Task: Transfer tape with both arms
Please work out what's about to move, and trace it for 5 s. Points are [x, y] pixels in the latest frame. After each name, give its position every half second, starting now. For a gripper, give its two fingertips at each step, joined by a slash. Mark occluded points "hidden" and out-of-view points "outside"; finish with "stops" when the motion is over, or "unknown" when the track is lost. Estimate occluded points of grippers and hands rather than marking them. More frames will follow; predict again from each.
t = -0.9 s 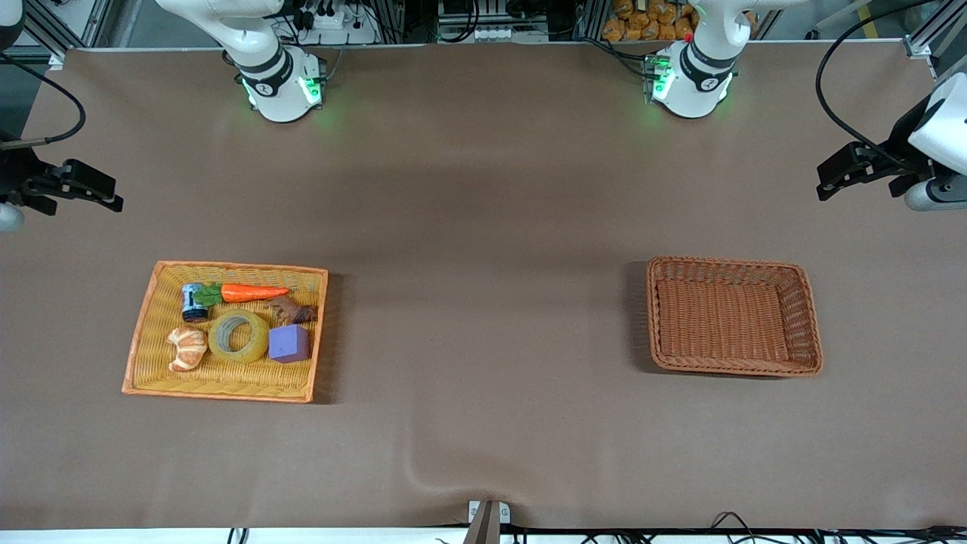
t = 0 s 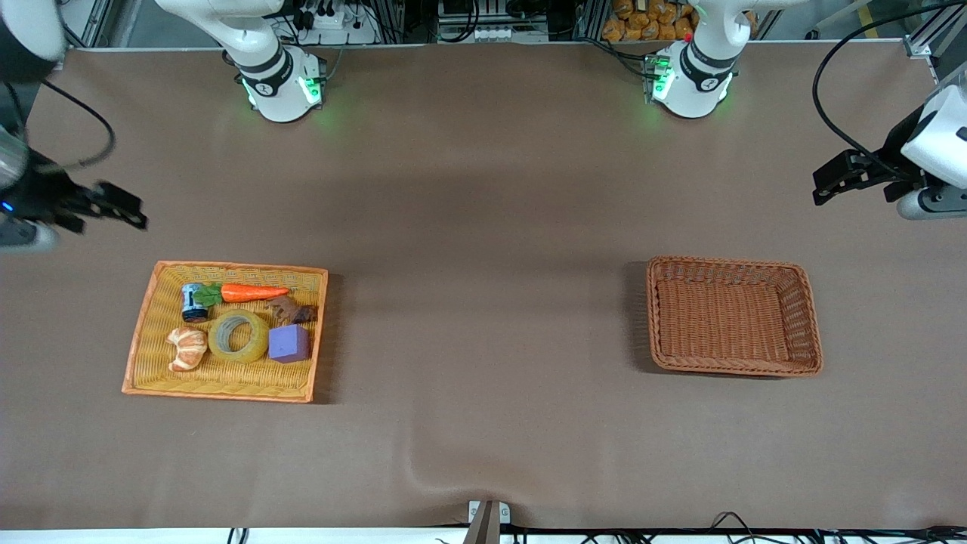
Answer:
yellow tape roll: [239, 335] [239, 335] [239, 335] [239, 335] [242, 335] [343, 319] [452, 311] [520, 301] stops
robot's left gripper: [818, 200]/[883, 196] [813, 204]/[877, 201] [809, 208]/[872, 204] [808, 209]/[871, 205] [804, 211]/[866, 208] [797, 224]/[858, 221] [770, 257]/[826, 256] [707, 278]/[759, 281] [603, 279]/[649, 281] [525, 286]/[566, 288] [520, 294]/[553, 295]
robot's right gripper: [84, 226]/[142, 223] [211, 293]/[257, 285] [224, 324]/[261, 304] [250, 322]/[272, 308] [249, 322]/[257, 317] [355, 302]/[365, 297] [518, 289]/[527, 284] [486, 297]/[516, 285] [296, 303]/[345, 292] [134, 236]/[189, 235] [67, 217]/[123, 223]

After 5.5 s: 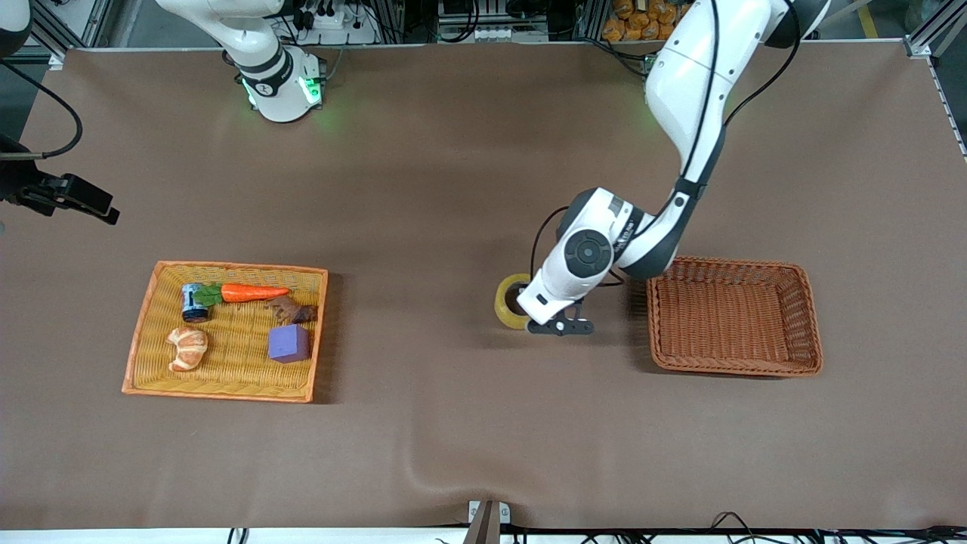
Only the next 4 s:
yellow tape roll: [521, 301] [626, 307] [701, 312] [719, 314] [723, 316] stops
robot's left gripper: [536, 301]/[546, 301] [635, 312]/[646, 312] [729, 311]/[739, 313] [741, 321]/[750, 323] [763, 330]/[805, 343] [824, 274]/[891, 283] [832, 223]/[899, 218] [827, 207]/[892, 198] [823, 194]/[889, 187]
robot's right gripper: [56, 211]/[114, 219] [60, 212]/[119, 219] [64, 212]/[123, 219] [66, 213]/[125, 219] [75, 214]/[133, 219] [72, 215]/[131, 219] [74, 222]/[133, 226] stops

